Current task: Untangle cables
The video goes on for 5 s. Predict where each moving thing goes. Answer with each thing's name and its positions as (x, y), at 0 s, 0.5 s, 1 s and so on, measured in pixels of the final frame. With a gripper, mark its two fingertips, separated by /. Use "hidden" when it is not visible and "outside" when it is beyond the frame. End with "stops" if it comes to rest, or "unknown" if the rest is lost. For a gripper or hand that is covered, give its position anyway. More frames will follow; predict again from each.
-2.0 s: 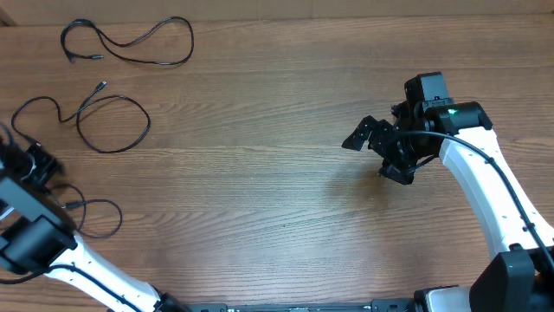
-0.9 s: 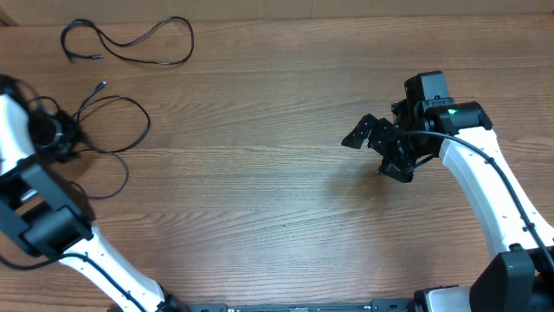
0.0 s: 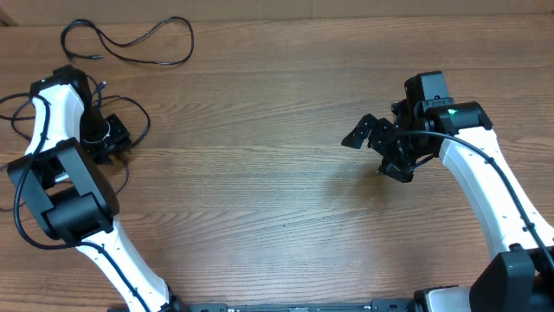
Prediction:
thin black cable: (64, 182) (64, 184) (66, 187) (65, 194) (62, 196) (61, 198) (61, 198) (61, 198) stops
robot's left gripper: (115, 162)/(130, 153) (121, 171)/(140, 160) (134, 177)/(134, 176) (126, 194)/(126, 194) (79, 166)/(94, 152) (58, 157)/(74, 139) (62, 169)/(73, 154) (72, 178)/(78, 170) (66, 185)/(66, 185) (37, 197)/(50, 166) (77, 92)/(99, 58)
robot's right gripper: (345, 145)/(378, 168) (345, 145)/(378, 168) (344, 141)/(376, 165) (344, 142)/(376, 165) (344, 141)/(376, 165) (344, 145)/(377, 168) (345, 145)/(377, 170) (345, 147)/(377, 172) (345, 147)/(377, 172) (345, 146)/(377, 172) (352, 129)/(387, 152)

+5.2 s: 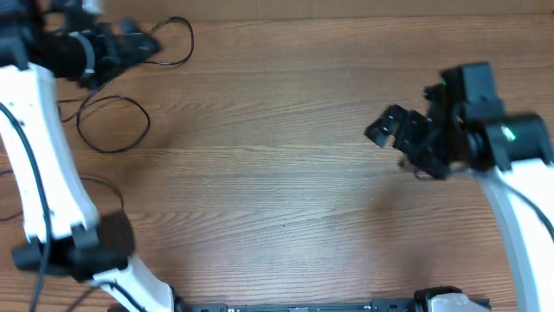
robot's left gripper: (125, 69)/(159, 48) (170, 105)/(229, 115) (127, 212)/(191, 225) (114, 228)/(176, 232) stops
robot's right gripper: (371, 135)/(410, 157) (438, 194)/(484, 211) (435, 205)/(481, 221) (435, 204)/(481, 220) (435, 204)/(481, 220) (437, 204)/(483, 221) (426, 167)/(477, 174) (411, 167)/(457, 169) (405, 171)/(450, 172) (400, 174)/(446, 173) (399, 175)/(447, 172)

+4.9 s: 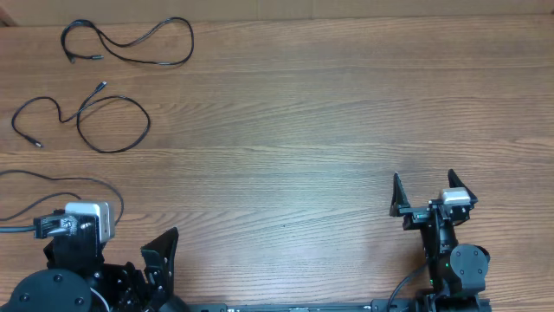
robot's left gripper: (113, 228)/(175, 232) (113, 228)/(175, 232) (113, 228)/(175, 232) (113, 228)/(175, 232) (156, 179)/(213, 197) (170, 177)/(218, 201) (158, 176)/(207, 186) (145, 182)/(191, 180) (142, 184)/(189, 182) stops

